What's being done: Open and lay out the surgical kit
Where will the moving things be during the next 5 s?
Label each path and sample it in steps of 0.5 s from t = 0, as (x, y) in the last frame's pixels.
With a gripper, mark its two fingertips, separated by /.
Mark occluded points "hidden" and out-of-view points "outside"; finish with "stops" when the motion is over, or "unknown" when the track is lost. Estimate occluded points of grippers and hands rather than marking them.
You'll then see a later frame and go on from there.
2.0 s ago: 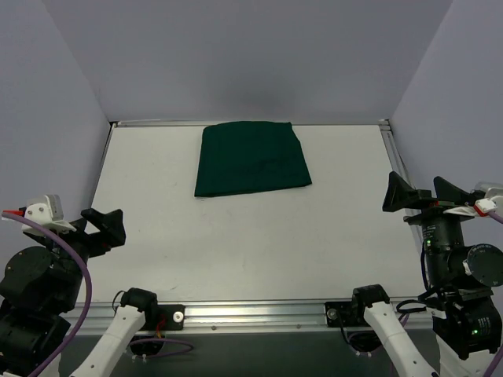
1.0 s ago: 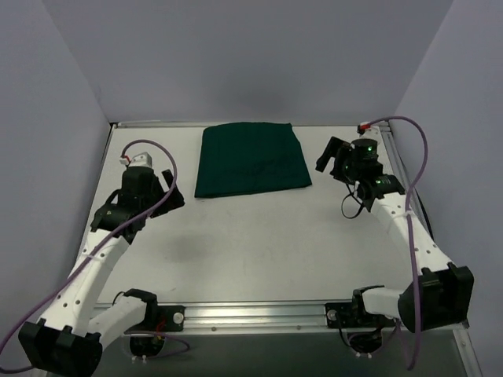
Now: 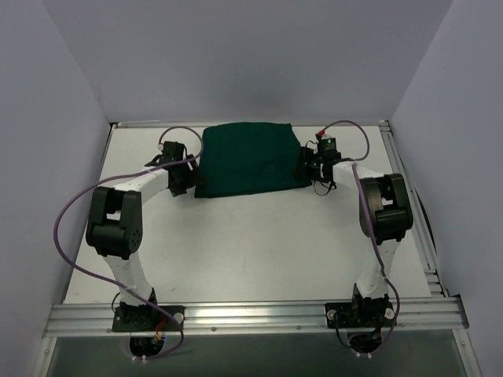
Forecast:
dark green surgical cloth: (251, 159) (251, 159) (257, 169) (263, 184) (266, 196) stops
left gripper: (192, 158)/(198, 185) (197, 176)/(200, 186) (203, 192)/(205, 196) (208, 207)/(210, 211) (209, 220)/(211, 223) (203, 204)/(209, 224) (241, 180)/(248, 209) (300, 196)/(301, 216) (332, 206)/(325, 226) (331, 223)/(324, 236) (326, 229)/(323, 234)
right gripper: (298, 172)/(307, 181) (302, 177)/(306, 181) (310, 189)/(313, 192) (318, 206)/(321, 208) (322, 219)/(324, 221) (322, 217)/(328, 225) (337, 189)/(354, 198) (351, 193)/(371, 203) (346, 200)/(366, 209) (343, 203)/(363, 211) (343, 204)/(362, 212)

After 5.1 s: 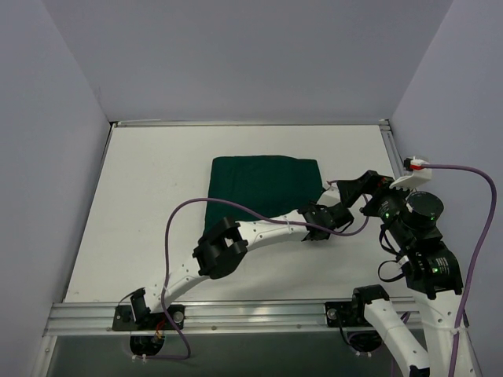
dark green surgical cloth: (266, 197) (266, 197) (266, 197) (242, 196) (219, 197) (214, 198) (212, 200) stops
left gripper: (325, 230)/(323, 233) (325, 229)/(322, 232) (306, 206)/(304, 209) (198, 178)/(195, 180) (135, 177)/(132, 180) (116, 182)/(118, 189) (113, 176)/(124, 194) (134, 178)/(149, 203) (139, 178)/(156, 206) stops
right gripper: (343, 204)/(362, 212) (343, 205)/(362, 213) (348, 205)/(368, 212) (346, 203)/(366, 210) (338, 204)/(358, 209) (331, 203)/(350, 207) (300, 202)/(318, 211) (233, 201)/(243, 226) (191, 217)/(208, 237) (195, 225)/(206, 236) (201, 232)/(204, 235)

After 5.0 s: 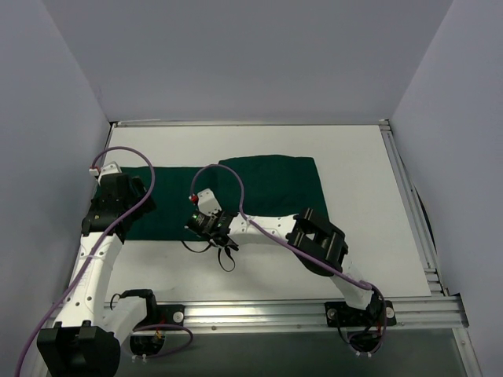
dark green surgical cloth: (209, 200) (209, 200) (211, 198) (230, 199) (250, 199) (258, 200) stops
left gripper: (139, 178)/(156, 206) (139, 178)/(156, 206) (139, 178)/(156, 206) (140, 178)/(157, 206) (140, 178)/(158, 206) (140, 180)/(158, 205) (137, 195)/(161, 198) (134, 209)/(163, 192) (127, 213)/(157, 192) (129, 204)/(158, 180) (168, 164)/(200, 141)
right gripper: (202, 232)/(204, 235) (205, 229)/(207, 231) (279, 187)/(281, 190) (330, 191)/(332, 193) (381, 195)/(384, 198) (400, 197)/(404, 201) (377, 195)/(389, 203) (361, 194)/(378, 206) (381, 201)/(395, 218) (378, 196)/(393, 216) (336, 177)/(356, 195)

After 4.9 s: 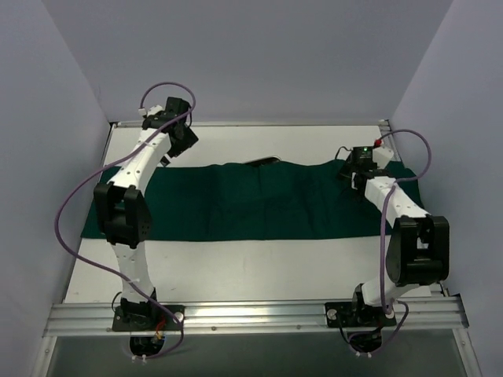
left gripper: (165, 164)/(197, 140) (188, 165)/(220, 146) (193, 171)/(221, 158) (198, 171)/(214, 165) (201, 169)/(205, 168) (199, 167)/(202, 167) stops
right gripper: (340, 176)/(359, 194) (309, 183)/(332, 200) (302, 186)/(328, 204) (298, 187)/(327, 204) (297, 177)/(322, 195) (293, 160)/(313, 175) (288, 159)/(307, 170) (288, 162)/(304, 170) (292, 165)/(301, 169) stops

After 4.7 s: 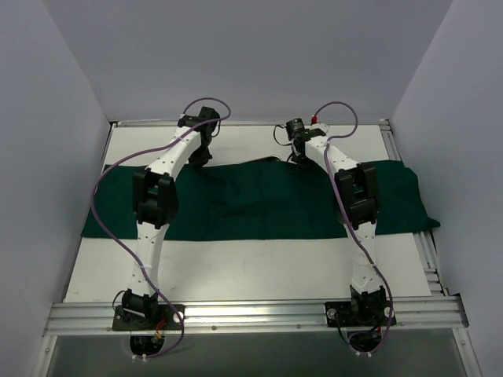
left gripper: (196, 167)/(200, 167) (196, 167)/(200, 167) (196, 167)/(200, 167) (188, 165)/(191, 164) (182, 171)/(191, 169) (174, 161)/(206, 148) (181, 167)/(212, 159) (185, 168)/(207, 163) (189, 169)/(202, 167) (192, 170)/(197, 169) (193, 170)/(197, 169)
right gripper: (296, 165)/(303, 167) (296, 167)/(303, 170) (299, 168)/(302, 170) (309, 165)/(312, 167) (318, 167)/(321, 168) stops

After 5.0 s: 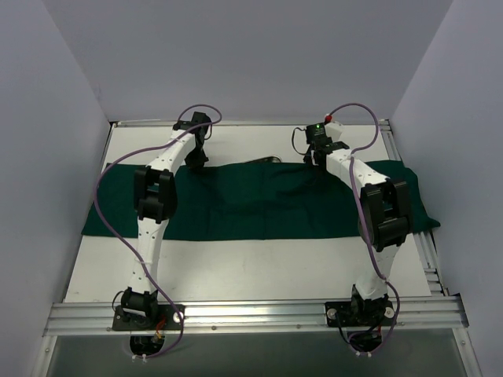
left gripper: (193, 170)/(196, 169) (190, 171)/(195, 170) (185, 171)/(197, 166) (180, 171)/(202, 161) (180, 169)/(204, 159) (183, 170)/(207, 161) (189, 170)/(202, 166) (190, 175)/(194, 174) (182, 191)/(185, 190) (174, 206)/(177, 205) (167, 238)/(170, 236)
right gripper: (317, 168)/(321, 169) (317, 168)/(321, 169) (317, 168)/(321, 169) (317, 168)/(321, 169) (317, 168)/(321, 169) (317, 169)/(321, 169) (317, 169)/(321, 170) (319, 173)/(322, 174) (323, 184)/(326, 186) (327, 196)/(329, 198) (336, 229)/(339, 231)

